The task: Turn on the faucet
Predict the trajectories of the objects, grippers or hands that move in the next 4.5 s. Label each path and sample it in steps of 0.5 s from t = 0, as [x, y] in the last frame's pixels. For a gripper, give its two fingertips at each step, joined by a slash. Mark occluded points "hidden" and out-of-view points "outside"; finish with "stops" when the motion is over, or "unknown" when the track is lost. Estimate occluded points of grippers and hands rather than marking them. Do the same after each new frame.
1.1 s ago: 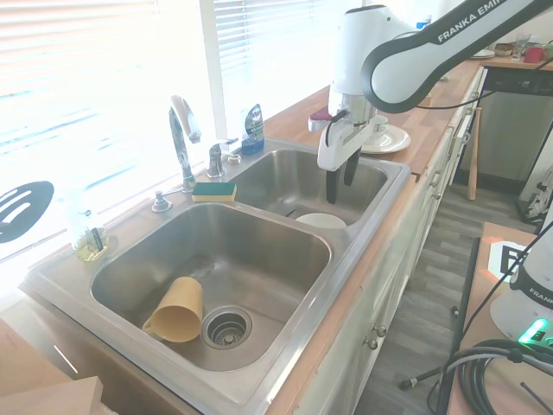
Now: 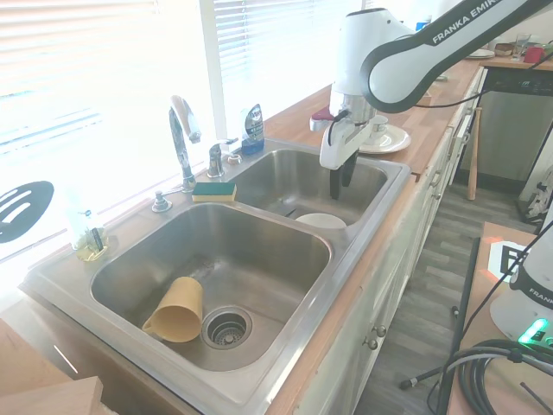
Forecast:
chrome faucet handle: [220, 146] [220, 146] [220, 146] [220, 146] [219, 146] [213, 144] [210, 142] stops
gripper: [347, 186]/[336, 199] [343, 188]/[337, 195] [314, 185]/[314, 185] [259, 171]/[259, 171] [232, 167]/[232, 167] [214, 151]/[214, 151] [210, 139]/[210, 139] [211, 137]/[211, 137] [241, 166]/[241, 166] [270, 178]/[270, 178]

